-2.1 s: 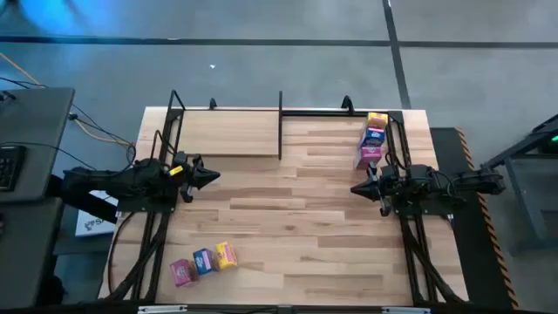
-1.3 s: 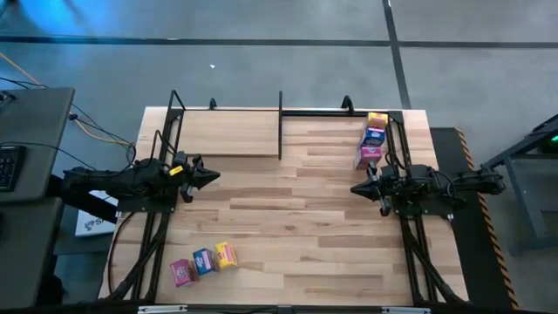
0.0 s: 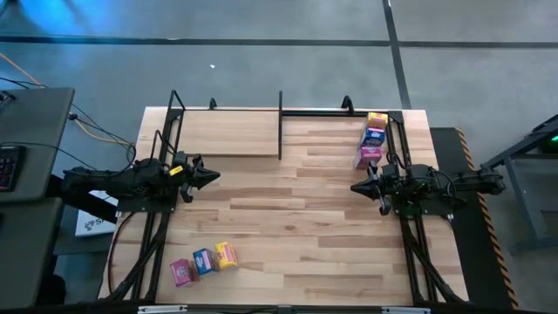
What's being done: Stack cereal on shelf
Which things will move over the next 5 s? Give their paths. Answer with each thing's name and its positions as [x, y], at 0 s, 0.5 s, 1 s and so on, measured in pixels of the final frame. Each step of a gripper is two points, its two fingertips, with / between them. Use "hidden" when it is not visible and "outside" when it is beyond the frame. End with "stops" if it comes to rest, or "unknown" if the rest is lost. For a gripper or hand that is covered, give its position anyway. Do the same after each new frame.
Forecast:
pink cereal box: [367, 158] [367, 158] [367, 158] [367, 158] [367, 158] [367, 158] [367, 158] [367, 158] [367, 158] [367, 158] [360, 168]
robot's right gripper: [351, 188]/[351, 188] [351, 188]/[351, 188] [377, 142]/[377, 142] [366, 116]/[366, 116] [344, 119]/[353, 114] [363, 155]/[375, 144] [366, 167]/[369, 151] [367, 162]/[366, 146] [370, 160]/[369, 144] [370, 158]/[370, 150] [369, 168]/[369, 165]

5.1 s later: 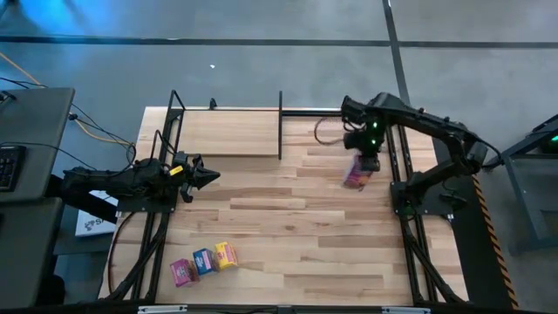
pink cereal box: [358, 171] [287, 117] [272, 113] [269, 120] [266, 126] [283, 147] [300, 169] [293, 177] [289, 181] [289, 181] [277, 169]
robot's left gripper: [220, 175]/[220, 175] [220, 175]/[220, 175] [220, 175]/[220, 175] [220, 176]/[220, 176] [211, 154]/[211, 154] [211, 152]/[211, 152] [241, 160]/[242, 169] [277, 171]/[279, 184] [284, 182]/[285, 195] [285, 184]/[285, 191] [279, 182]/[279, 189]
robot's right gripper: [360, 169]/[360, 166] [297, 118]/[298, 113] [279, 116]/[280, 111] [269, 117]/[270, 112] [272, 123]/[272, 118] [304, 160]/[303, 155] [311, 167]/[311, 163] [303, 178]/[303, 174] [296, 181]/[296, 176] [296, 182]/[297, 175] [305, 180]/[305, 167]

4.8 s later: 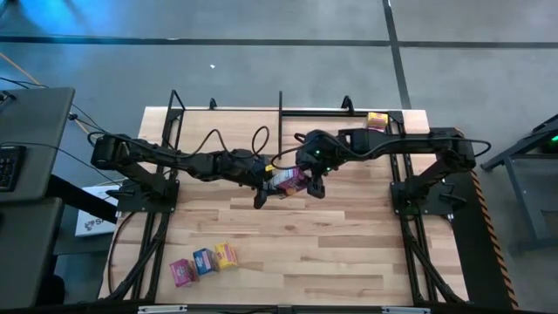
pink cereal box: [289, 181] [261, 150] [244, 126] [256, 114] [262, 115] [261, 119] [261, 123] [257, 122] [255, 120] [258, 123] [259, 123]
robot's left gripper: [285, 185]/[285, 192] [262, 165]/[263, 172] [244, 128]/[248, 133] [259, 117]/[264, 121] [263, 119]/[268, 121] [263, 122]/[269, 125] [261, 125]/[269, 130] [257, 124]/[265, 128] [255, 123]/[263, 125] [258, 126]/[266, 130] [256, 126]/[267, 131]
robot's right gripper: [298, 185]/[298, 172] [319, 168]/[321, 155] [319, 159]/[324, 146] [317, 155]/[322, 142] stops

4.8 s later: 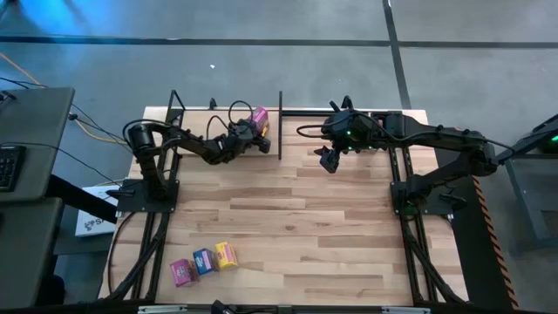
robot's left gripper: [257, 126]/[266, 131] [256, 125]/[269, 132] [258, 132]/[269, 139] [256, 129]/[268, 137] [263, 141]/[271, 150] [257, 135]/[257, 135] [261, 135]/[261, 135] [265, 134]/[265, 134] [258, 130]/[258, 130] stops
robot's right gripper: [314, 151]/[321, 139] [314, 151]/[321, 139] [314, 151]/[320, 139] [314, 150]/[320, 138] [314, 150]/[320, 137] [314, 149]/[320, 136] [314, 149]/[320, 136] [314, 149]/[320, 136] [314, 147]/[321, 135] [312, 146]/[319, 134] [309, 138]/[317, 127]

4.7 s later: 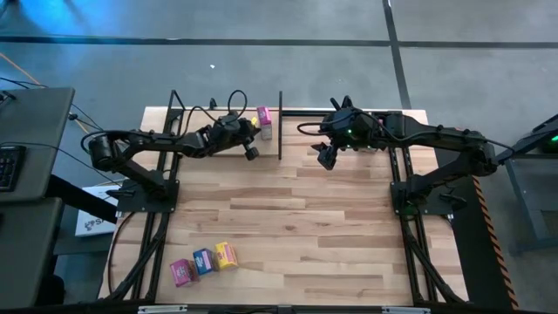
robot's left gripper: [260, 130]/[260, 130] [262, 130]/[262, 130] [261, 132]/[261, 132] [261, 132]/[261, 132] [261, 131]/[261, 131] [266, 137]/[266, 137] [258, 132]/[258, 132] [264, 130]/[264, 130] [271, 130]/[271, 130] stops
robot's right gripper: [312, 146]/[318, 133] [304, 129]/[310, 122] [296, 101]/[296, 101] [295, 111]/[295, 111] [282, 119]/[282, 119] [277, 119]/[277, 119] [276, 119]/[276, 119] [276, 118]/[276, 118] [276, 118]/[276, 118] [279, 115]/[279, 115] [291, 115]/[291, 115]

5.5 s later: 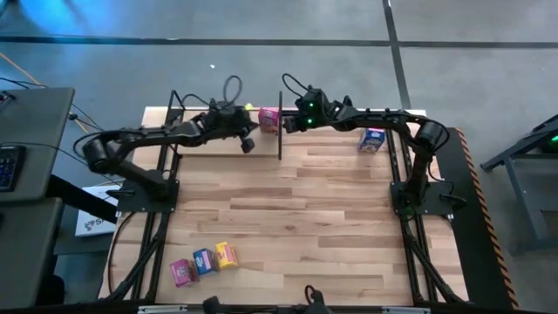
robot's left gripper: [258, 124]/[258, 124] [240, 113]/[240, 113] [239, 112]/[239, 112] [239, 112]/[239, 112] [238, 111]/[238, 111] [232, 119]/[232, 119] [234, 131]/[236, 136] [229, 151]/[224, 165] [205, 208]/[192, 225] [183, 265]/[166, 279] [187, 267]/[172, 280]
robot's right gripper: [282, 125]/[282, 125] [278, 121]/[278, 121] [276, 120]/[276, 120] [276, 117]/[276, 117] [286, 120]/[286, 120] [317, 138]/[317, 138] [316, 131]/[316, 131] [317, 128]/[317, 128] [317, 129]/[317, 129] [318, 135]/[318, 135] [319, 138]/[319, 138]

